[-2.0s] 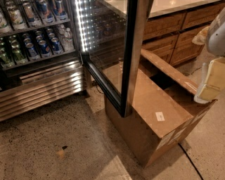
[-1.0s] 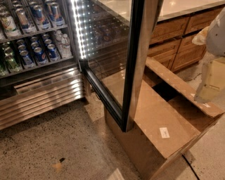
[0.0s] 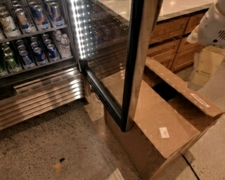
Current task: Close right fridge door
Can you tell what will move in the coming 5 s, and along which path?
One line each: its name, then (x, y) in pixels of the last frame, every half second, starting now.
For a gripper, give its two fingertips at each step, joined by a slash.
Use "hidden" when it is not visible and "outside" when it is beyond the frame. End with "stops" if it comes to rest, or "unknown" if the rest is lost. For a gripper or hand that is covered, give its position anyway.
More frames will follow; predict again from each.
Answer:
steel-framed glass fridge door: (116, 49) (116, 49) (116, 49) (118, 52) (119, 55) (119, 55) (119, 55) (127, 55) (153, 56) (136, 44) (174, 39)
robot gripper: (193, 88)/(188, 40) (186, 88)/(181, 44) (176, 88)/(172, 45) (176, 88)/(172, 45) (176, 88)/(172, 45) (173, 79)/(172, 40) (166, 62)/(169, 31) (161, 51)/(167, 24) stops

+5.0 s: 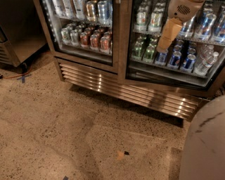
steel-framed glass fridge door: (174, 39) (174, 46) (175, 49) (176, 49) (176, 50) (176, 50) (183, 54) (186, 58) (178, 59) stops
robot gripper: (161, 51)/(166, 25) (161, 51)/(167, 25) (160, 51)/(166, 25) (161, 51)/(167, 24) (161, 51)/(166, 24) (162, 51)/(167, 25) (162, 46)/(164, 30) (162, 42)/(162, 36) (161, 42)/(161, 37) (162, 43)/(161, 39) (162, 44)/(162, 39)

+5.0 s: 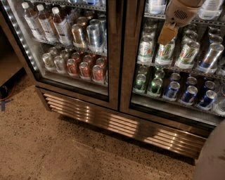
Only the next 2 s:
robot gripper: (162, 44)/(162, 39) (171, 52)/(170, 47) (189, 62)/(187, 58) (188, 75)/(186, 71) (188, 75)/(186, 71)

